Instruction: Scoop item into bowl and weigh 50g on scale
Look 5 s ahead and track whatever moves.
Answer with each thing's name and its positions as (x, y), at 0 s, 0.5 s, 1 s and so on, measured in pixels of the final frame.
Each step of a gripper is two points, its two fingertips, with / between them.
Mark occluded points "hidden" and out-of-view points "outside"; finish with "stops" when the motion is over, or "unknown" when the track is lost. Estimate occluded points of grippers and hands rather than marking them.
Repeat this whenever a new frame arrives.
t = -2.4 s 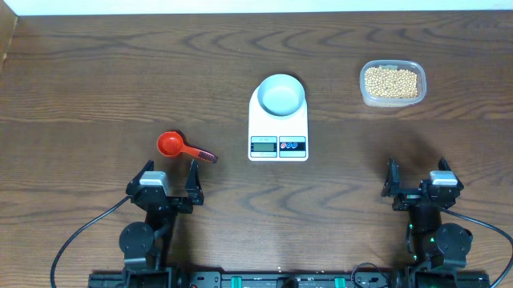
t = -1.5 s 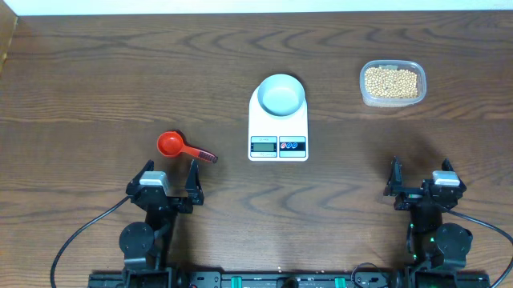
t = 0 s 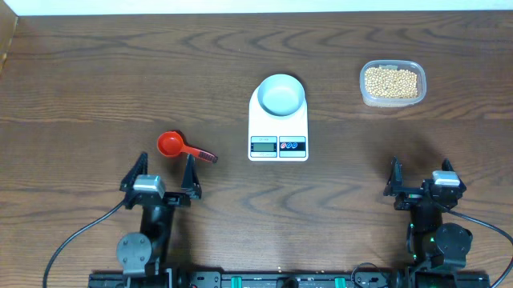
robot's left gripper: (146, 152)/(189, 155) (123, 150)/(172, 150) (104, 131)/(156, 126) (104, 120)/(150, 106) (121, 140)/(162, 122) (149, 149)/(185, 134) (155, 157)/(186, 134) (152, 165)/(170, 132) (157, 165)/(171, 134) (165, 168)/(174, 149) (169, 158)/(170, 155)

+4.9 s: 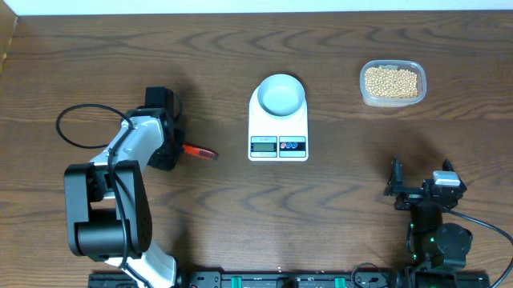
red measuring scoop: (184, 146) (182, 139) (180, 132) (179, 124) (180, 118) (182, 115) (217, 102) (242, 95) (263, 96) (284, 101) (293, 105)
robot's left gripper: (169, 158)/(170, 155) (166, 153)/(167, 152) (147, 134)/(148, 132) (167, 133)/(167, 131) (165, 127)/(165, 126) (167, 128)/(167, 126) (203, 106)/(203, 105) (225, 102)/(225, 101) (248, 96)/(248, 95) (272, 101)/(273, 100) (278, 103)/(278, 102)
robot's right gripper: (396, 159)/(443, 162) (396, 159)/(443, 162) (396, 159)/(443, 162) (396, 159)/(443, 162) (398, 157)/(445, 160) (387, 153)/(435, 146) (369, 131)/(402, 118) (330, 128)/(340, 103) (304, 131)/(312, 112) (301, 123)/(306, 113) (304, 117)/(306, 113)

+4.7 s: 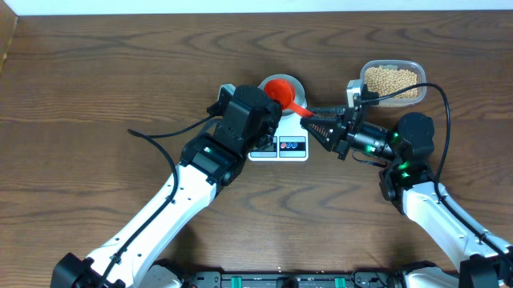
red measuring scoop: (293, 104) (293, 105) (293, 105) (298, 103) (319, 93) (345, 84) (368, 70) (371, 68) (373, 66) stops
robot's left gripper: (277, 103)/(277, 102) (280, 104)/(280, 103) (280, 104)/(280, 103) (278, 110)/(281, 101) (262, 116)/(270, 101) (237, 133)/(257, 108) (227, 138)/(248, 112) (218, 123)/(243, 107) (238, 120)/(256, 118) (275, 138)/(277, 138) (285, 144)/(287, 145)
robot's right gripper: (302, 120)/(306, 113) (304, 116)/(306, 113) (306, 113)/(306, 113) (307, 114)/(307, 114) (327, 99)/(327, 99) (349, 90)/(349, 90) (370, 74)/(370, 74) (373, 70)/(373, 70) stops

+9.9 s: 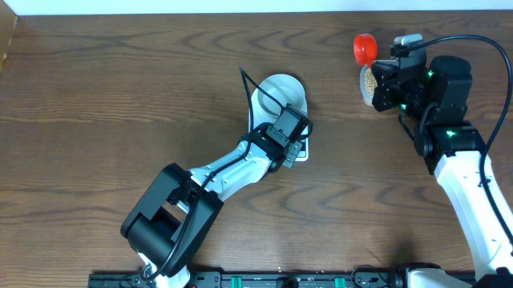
red measuring scoop: (374, 64) (374, 64) hidden hidden hidden hidden hidden hidden hidden (383, 13) (385, 15)
robot's left gripper: (282, 141)/(283, 141) (282, 150)/(283, 150) (286, 130)/(288, 132) (248, 119)/(285, 128) (205, 113)/(248, 115) (203, 107)/(242, 120) (200, 105)/(235, 129) (202, 108)/(236, 135) (193, 113)/(223, 146) (197, 105)/(221, 145) (196, 103)/(222, 142)
robot's right gripper: (374, 67)/(374, 67) (374, 66)/(374, 66) (381, 39)/(381, 39) (390, 12)/(390, 12) outside outside outside outside outside (390, 22)/(390, 22) (394, 26)/(394, 26)

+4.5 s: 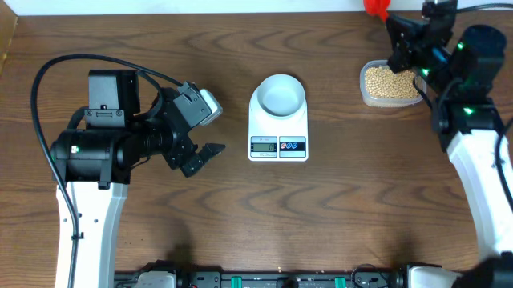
red measuring scoop: (383, 13) (385, 15) (388, 17) (391, 37) (401, 59) (411, 67) (404, 76) (396, 85) (398, 89) stops
robot's right gripper: (390, 22)/(390, 22) (394, 26)/(394, 26) (394, 26)/(394, 26) (391, 35)/(391, 35) (409, 62)/(409, 62) (411, 75)/(411, 75) (404, 85)/(404, 85) (393, 94)/(393, 94) (394, 94)/(394, 94) (399, 93)/(399, 93) (400, 94)/(400, 94)

